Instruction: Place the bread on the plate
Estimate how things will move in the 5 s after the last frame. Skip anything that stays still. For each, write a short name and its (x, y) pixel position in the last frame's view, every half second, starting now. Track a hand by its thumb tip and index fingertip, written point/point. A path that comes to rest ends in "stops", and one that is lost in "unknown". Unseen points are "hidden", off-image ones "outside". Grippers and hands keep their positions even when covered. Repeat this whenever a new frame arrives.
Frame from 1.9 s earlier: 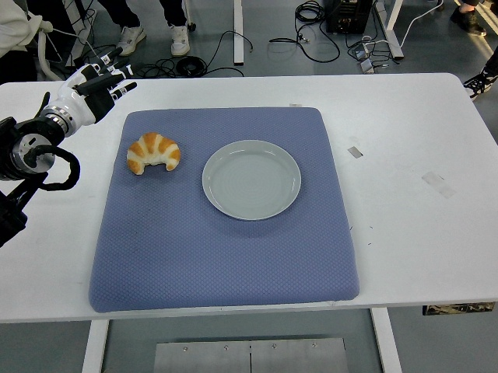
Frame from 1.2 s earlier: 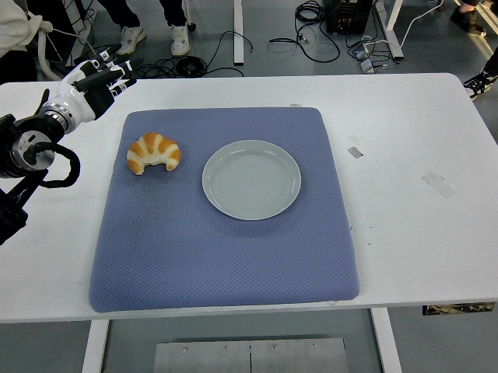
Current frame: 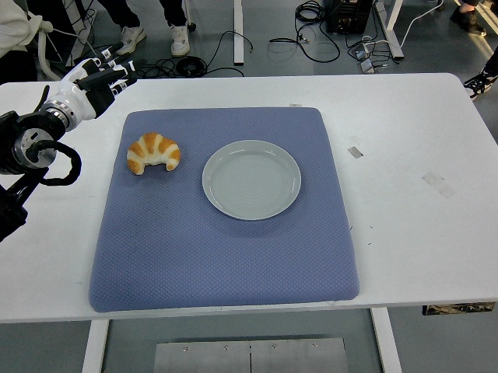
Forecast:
black and white robot hand: (146, 61)/(122, 45) (145, 60)/(120, 44) (176, 88)/(156, 44) (174, 94)/(160, 48) (167, 94)/(150, 52) (170, 102)/(158, 56) (180, 124)/(188, 67) (162, 145)/(178, 89) (155, 159)/(172, 106) (150, 170)/(167, 119) (157, 165)/(173, 132)

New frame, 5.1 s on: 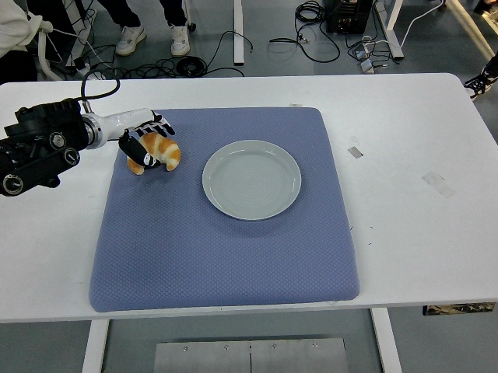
golden striped croissant: (153, 152) (161, 132) (207, 130) (244, 145) (252, 163) (248, 164) stops
black and white robot hand: (159, 164)/(174, 134) (168, 138)/(179, 117) (213, 137)/(225, 116) (249, 152)/(265, 132) (257, 171)/(273, 152) (253, 174)/(273, 146) (256, 169)/(282, 121) (257, 128)/(273, 72) (233, 67)/(230, 10) (181, 29)/(157, 0) (143, 41)/(110, 19)

